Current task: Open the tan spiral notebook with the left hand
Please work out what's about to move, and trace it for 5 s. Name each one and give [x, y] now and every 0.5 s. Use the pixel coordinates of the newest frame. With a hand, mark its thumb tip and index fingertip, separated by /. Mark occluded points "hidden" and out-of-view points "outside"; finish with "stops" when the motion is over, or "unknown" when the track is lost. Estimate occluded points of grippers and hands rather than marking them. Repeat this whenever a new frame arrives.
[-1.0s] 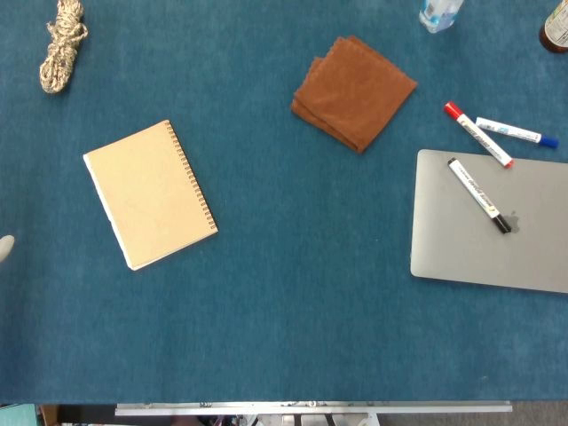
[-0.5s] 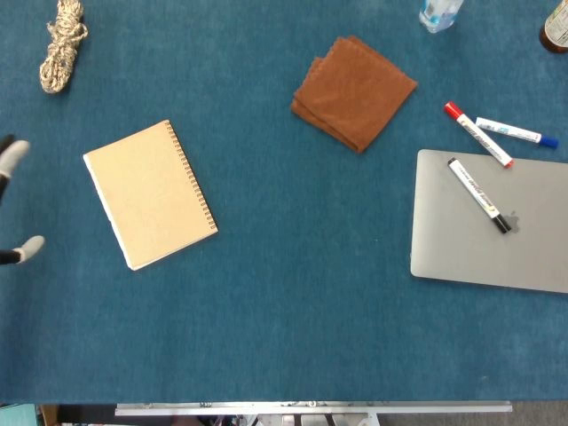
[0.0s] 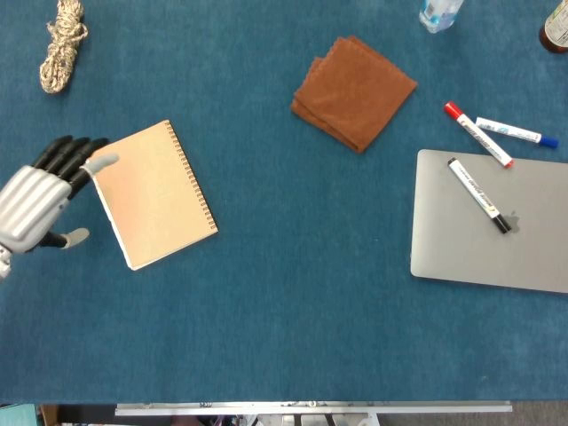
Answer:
tan spiral notebook: [151, 194] [151, 194] [151, 194] [151, 194] [160, 193] [182, 184] [197, 173] [204, 172] [197, 175] [127, 181] [136, 191]
left robot hand: [86, 233]/[116, 157] [102, 220]/[141, 159] [97, 223]/[134, 162] [106, 225]/[141, 164] [125, 226]/[157, 165] [152, 220]/[176, 170] [179, 203]/[197, 183] [190, 197]/[200, 191] [176, 195]/[186, 191] [94, 192]/[106, 187] [138, 191]/[149, 193]

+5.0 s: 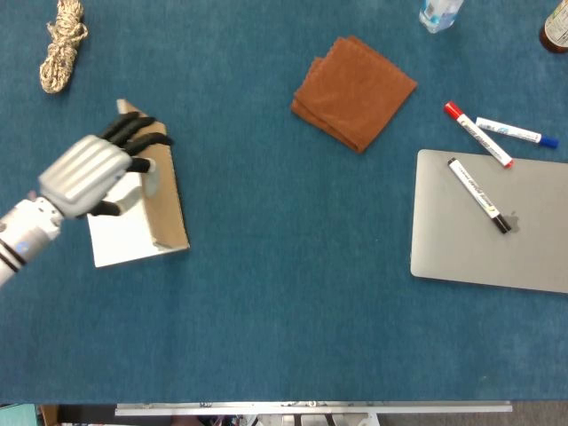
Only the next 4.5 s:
tan spiral notebook: [136, 191] [163, 207] [178, 226] [191, 236] [196, 239] stops
left robot hand: [138, 191]/[149, 193] [196, 208]/[208, 211] [235, 229]/[246, 232] [255, 246]/[283, 212] [234, 244]/[266, 184] [196, 247]/[221, 185] [200, 277]/[233, 220] [222, 300]/[262, 250] [204, 270]/[240, 214] [96, 206]/[106, 135]

